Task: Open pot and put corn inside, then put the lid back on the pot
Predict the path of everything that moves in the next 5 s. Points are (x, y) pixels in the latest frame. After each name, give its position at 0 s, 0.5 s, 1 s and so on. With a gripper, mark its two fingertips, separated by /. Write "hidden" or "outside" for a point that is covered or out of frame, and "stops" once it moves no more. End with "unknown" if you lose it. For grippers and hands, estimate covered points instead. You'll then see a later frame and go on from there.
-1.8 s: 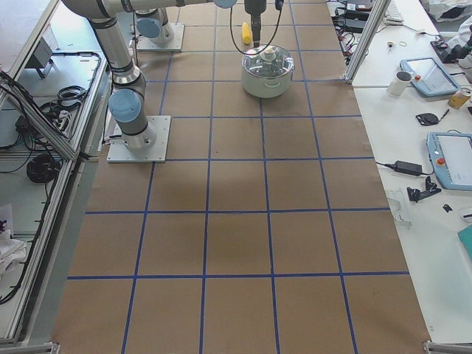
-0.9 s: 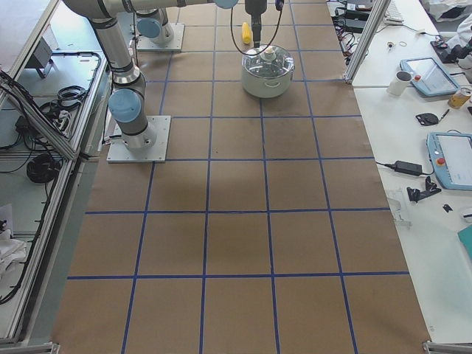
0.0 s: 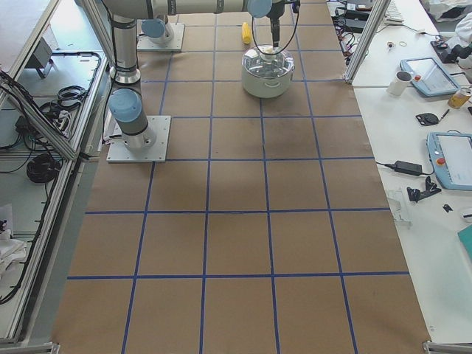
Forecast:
glass pot lid: (268, 61) (268, 61) (268, 61) (268, 61) (268, 61) (270, 57) (273, 51) (264, 54) (260, 57) (257, 59) (256, 60)
robot's left gripper: outside outside/(257, 2) (244, 8)/(257, 13) (245, 17)/(260, 20) (244, 18)/(259, 20) (242, 24)/(257, 25) (239, 29)/(253, 31) (237, 32)/(252, 33) (237, 34)/(251, 35) (241, 36)/(248, 37) (240, 28)/(247, 29)
robot's right gripper: (274, 35)/(275, 48) (276, 40)/(278, 52) (271, 49)/(272, 62) (269, 50)/(270, 62) (270, 53)/(270, 61) (271, 52)/(271, 58) (275, 42)/(275, 49) (270, 43)/(271, 50) (259, 49)/(260, 57) stops

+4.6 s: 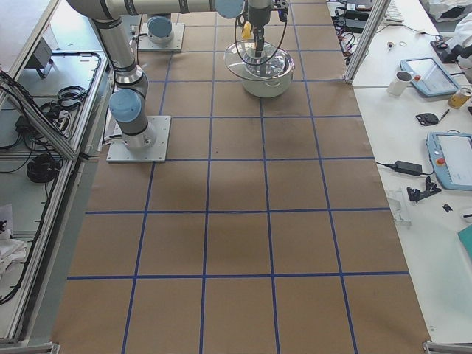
yellow corn cob: (246, 30) hidden hidden hidden (269, 34) (270, 44) (272, 54) (272, 59) (271, 61) (268, 65) (264, 70)
robot's left gripper: (241, 35)/(248, 36) (240, 24)/(247, 25) (245, 18)/(251, 19) (252, 22)/(258, 22) (262, 37)/(269, 37) (266, 49)/(273, 49) (268, 56)/(274, 56) (267, 59)/(273, 60) (265, 63)/(272, 63) (263, 58)/(275, 58) (261, 52)/(279, 52)

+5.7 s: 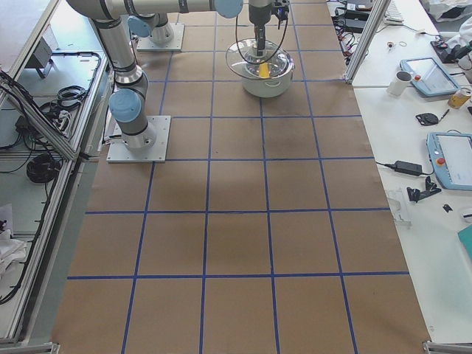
glass pot lid: (257, 59) (267, 53) (273, 49) (272, 53) (270, 56) (269, 59) stops
robot's left gripper: (258, 30)/(277, 31) (253, 10)/(271, 12) outside outside outside stops
robot's right gripper: (259, 48)/(261, 56) (266, 43)/(268, 50) (277, 40)/(278, 47) (272, 49)/(273, 56) (271, 50)/(272, 57) stops

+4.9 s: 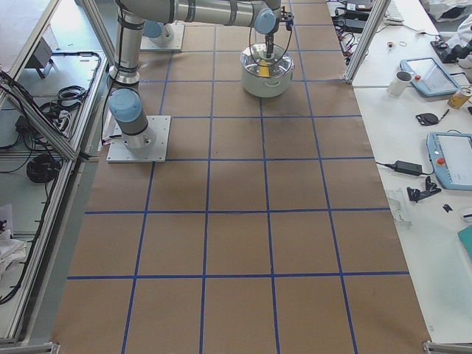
robot's right gripper: (268, 53)/(269, 59) (270, 52)/(271, 59) (270, 52)/(271, 59) (270, 53)/(271, 59) (270, 53)/(271, 60) (270, 53)/(271, 60) (270, 53)/(271, 59) (270, 53)/(271, 60) (270, 49)/(272, 60) (270, 43)/(270, 55) (265, 41)/(263, 54)

